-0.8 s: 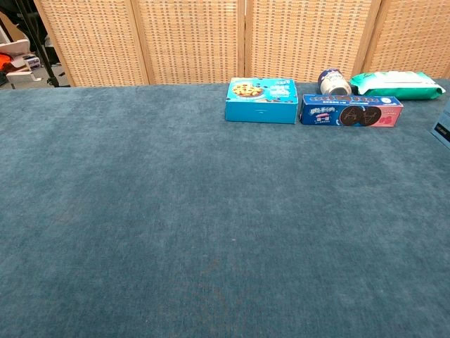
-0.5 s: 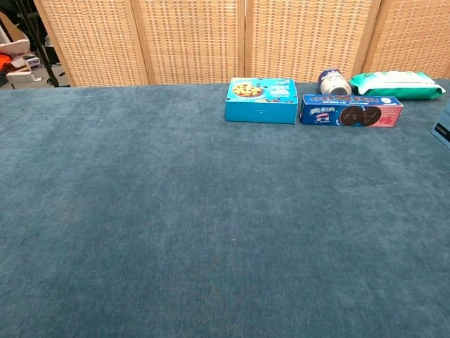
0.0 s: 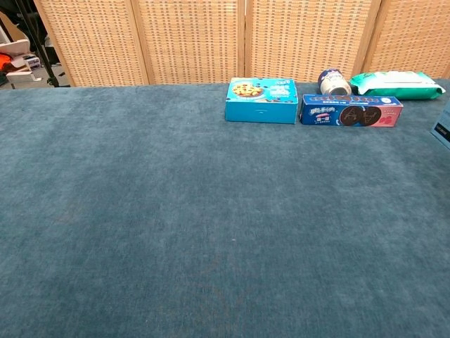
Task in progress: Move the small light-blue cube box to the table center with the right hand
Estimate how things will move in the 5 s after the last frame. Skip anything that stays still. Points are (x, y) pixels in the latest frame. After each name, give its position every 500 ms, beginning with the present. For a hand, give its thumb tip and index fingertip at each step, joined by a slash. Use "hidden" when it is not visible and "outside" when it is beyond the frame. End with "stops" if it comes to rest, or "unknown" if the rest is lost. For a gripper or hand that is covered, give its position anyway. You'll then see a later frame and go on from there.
small light-blue cube box: (449, 124) (449, 124) (449, 122) (440, 112) (404, 107) (394, 132) (412, 182) (404, 192) (404, 192) (403, 192) (396, 186)
five-fingered robot hand: outside outside (449, 126)/(440, 88) (444, 118)/(438, 83) (415, 115)/(396, 77) (403, 149)/(372, 101) (416, 193)/(393, 149) (395, 193)/(360, 118) (399, 197)/(355, 127) (400, 201)/(355, 140) (391, 199)/(366, 157)

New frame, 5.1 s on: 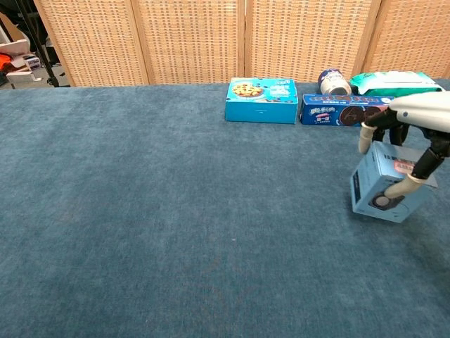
small light-blue cube box: (390, 182) (354, 144) (342, 185) (373, 196) (371, 196) (371, 196) (368, 196) (352, 180) (332, 160) (322, 166) (327, 182)
five-fingered robot hand: (386, 194)/(362, 151) (358, 151)/(344, 107) (346, 196)/(329, 149) (380, 193)/(343, 106) (401, 200)/(346, 120) (405, 217)/(346, 145) (385, 221)/(343, 165) (356, 201)/(334, 146) (334, 178)/(326, 121) (321, 180)/(325, 128) (322, 196)/(322, 134)

